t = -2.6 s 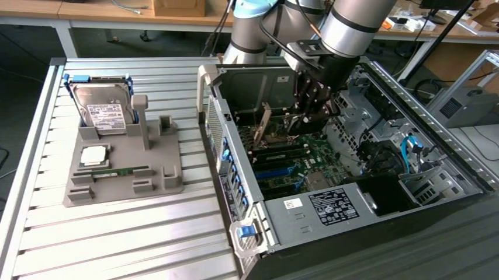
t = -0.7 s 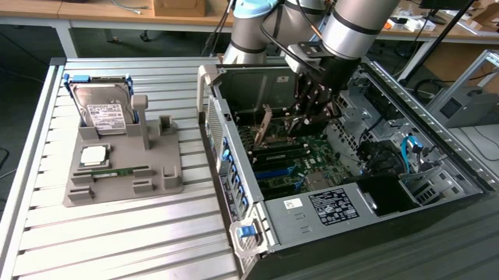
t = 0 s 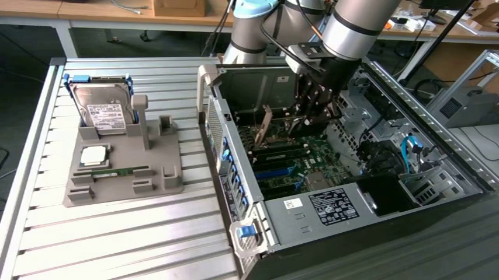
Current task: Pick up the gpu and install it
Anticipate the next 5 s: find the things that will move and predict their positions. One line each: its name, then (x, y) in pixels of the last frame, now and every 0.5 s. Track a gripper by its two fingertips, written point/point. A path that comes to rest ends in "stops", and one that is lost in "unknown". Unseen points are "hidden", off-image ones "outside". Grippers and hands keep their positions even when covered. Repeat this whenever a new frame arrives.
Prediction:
graphics card with metal bracket: (293, 131) (293, 132) (293, 133) (293, 133) (294, 134) (294, 135) (295, 137) (296, 139) (297, 142) (298, 145) (299, 148)
gripper: (298, 122)/(301, 128) (298, 122)/(301, 128) (298, 123)/(302, 129) (298, 123)/(302, 129) (299, 124)/(302, 130) (299, 125)/(303, 131) (299, 127)/(302, 133) (300, 130)/(303, 136) (301, 134)/(305, 140) (303, 137)/(306, 143) (303, 138)/(307, 144)

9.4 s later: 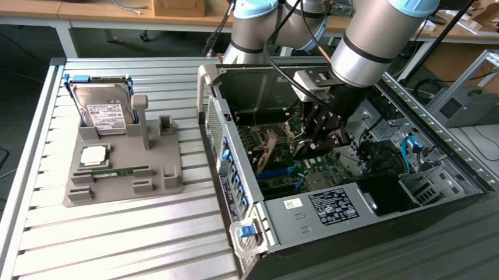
graphics card with metal bracket: (299, 155) (298, 155) (298, 156) (297, 156) (297, 157) (297, 157) (297, 157) (295, 157) (292, 157) (290, 158) (287, 158)
gripper: (303, 144)/(307, 151) (302, 145)/(306, 152) (302, 146)/(306, 153) (302, 146)/(306, 153) (302, 146)/(306, 153) (302, 146)/(306, 153) (301, 146)/(305, 153) (299, 147)/(302, 154) (296, 146)/(300, 153) (293, 147)/(297, 153) (290, 148)/(294, 155)

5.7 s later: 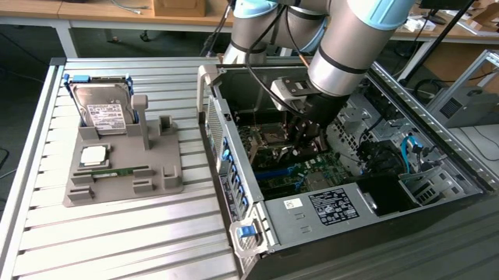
graphics card with metal bracket: (284, 159) (282, 161) (280, 163) (278, 164) (276, 165) stops
gripper: (286, 150)/(290, 157) (284, 151)/(288, 158) (282, 154)/(285, 161) (280, 155)/(284, 161) (278, 155)/(281, 162) stops

